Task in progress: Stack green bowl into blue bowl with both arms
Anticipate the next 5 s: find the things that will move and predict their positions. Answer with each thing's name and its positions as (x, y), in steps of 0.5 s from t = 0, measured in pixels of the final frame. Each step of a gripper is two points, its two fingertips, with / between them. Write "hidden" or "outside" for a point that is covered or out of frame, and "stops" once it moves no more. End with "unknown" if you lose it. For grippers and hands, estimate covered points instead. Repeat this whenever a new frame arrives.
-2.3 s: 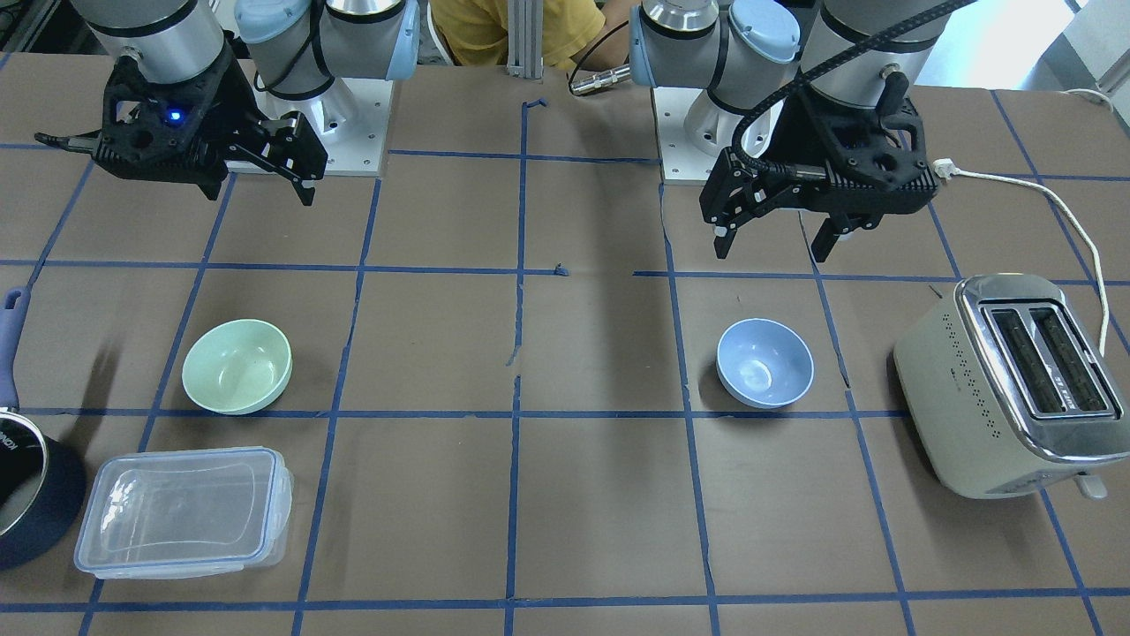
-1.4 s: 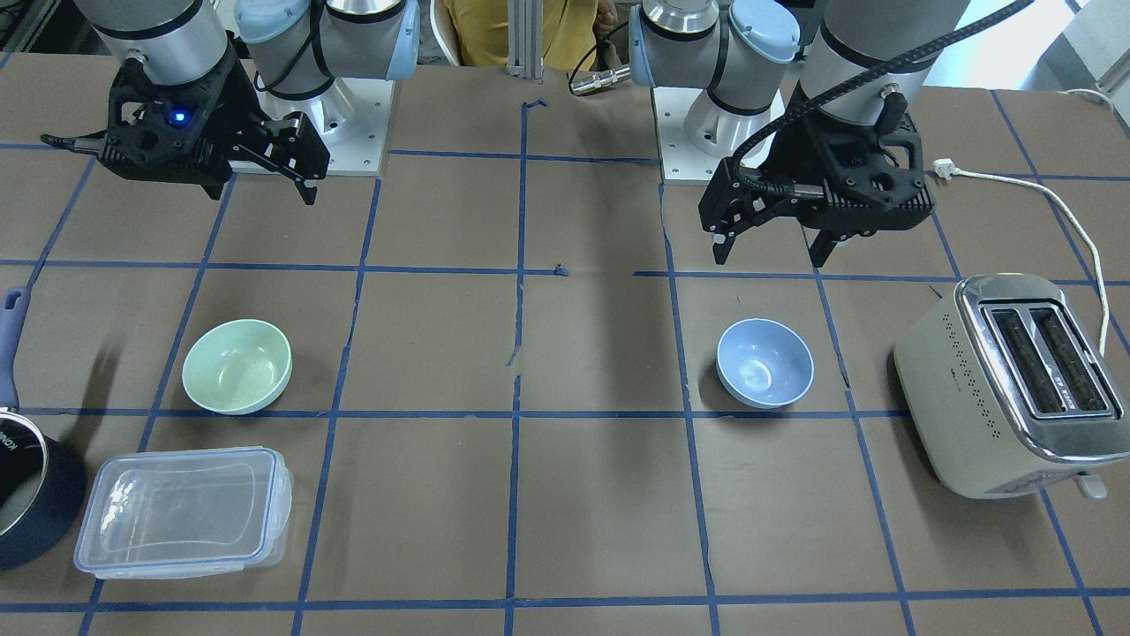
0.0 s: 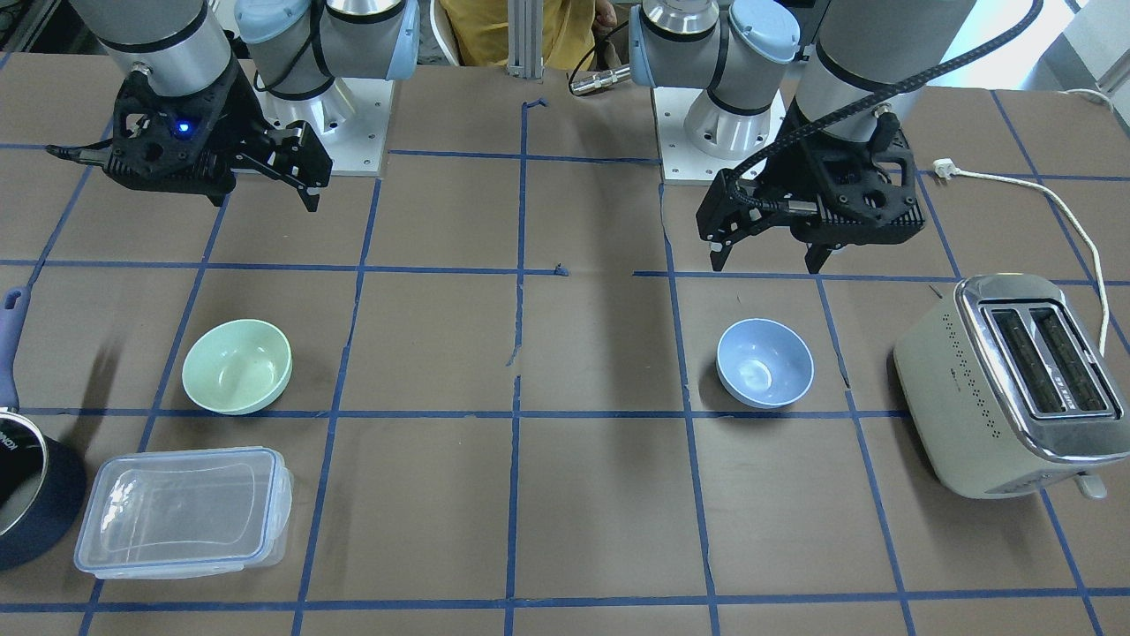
blue bowl: (765, 364) (765, 364) (765, 364) (765, 364) (742, 362) (715, 361) (687, 359) (621, 382) (551, 407) (516, 417) (508, 425)
robot's left gripper: (811, 261)/(724, 262) (827, 274)/(745, 275) (836, 319)/(770, 318) (837, 338)/(776, 334) (831, 364)/(782, 361) (801, 367)/(794, 367) (744, 360)/(741, 360) (632, 361)/(629, 361) (584, 401)/(581, 401) (561, 412)/(558, 412) (577, 414)/(559, 415)
robot's right gripper: (312, 205)/(227, 201) (313, 206)/(228, 202) (315, 208)/(230, 203) (315, 209)/(231, 205) (312, 209)/(228, 204) (313, 210)/(230, 205) (321, 243)/(242, 242) (289, 323)/(214, 328) (290, 356)/(220, 364) (300, 363)/(233, 374) (304, 370)/(255, 380)

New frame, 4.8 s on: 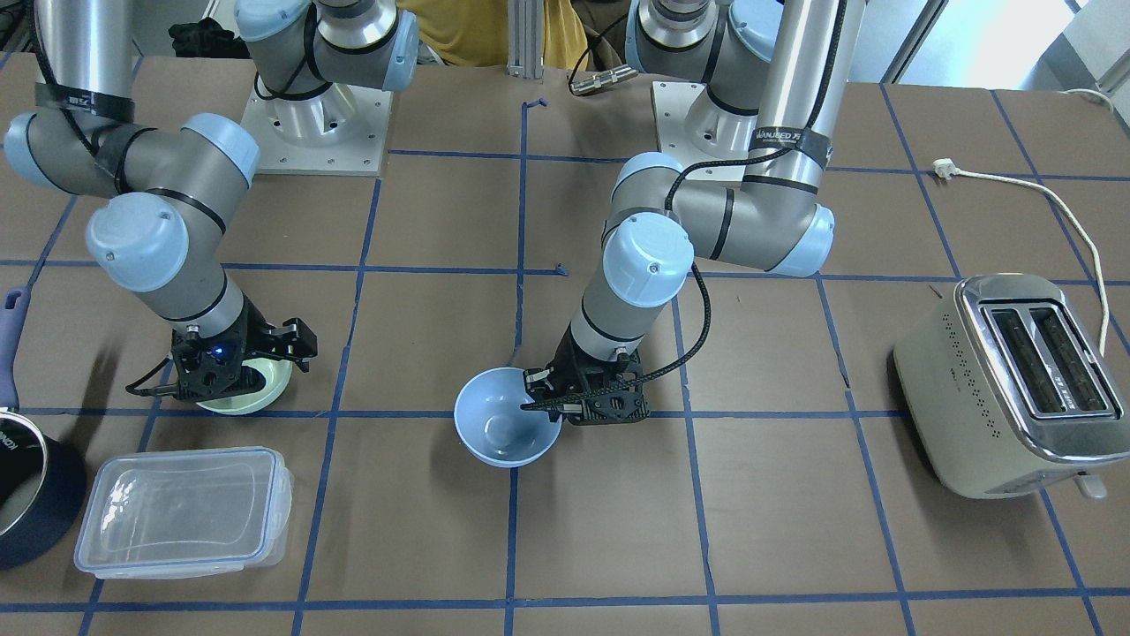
green bowl: (237, 366) (252, 370) (290, 381) (332, 391) (414, 400) (490, 409) (498, 414) (507, 419) stops
robot's left gripper: (558, 412)/(555, 412) (620, 411)/(573, 412) (709, 359)/(630, 357) (780, 288)/(695, 285) (789, 274)/(704, 271) (793, 268)/(708, 266) (790, 269)/(707, 267) (789, 270)/(705, 268) (793, 267)/(709, 265) stops
robot's right gripper: (305, 366)/(242, 377) (287, 376)/(275, 379) (297, 380)/(293, 380) (395, 381)/(391, 382) (498, 404)/(495, 403) (548, 408)/(544, 407) (565, 402)/(548, 402) (544, 400)/(475, 397) (418, 355)/(333, 348) (336, 260)/(245, 257) (308, 248)/(220, 242)

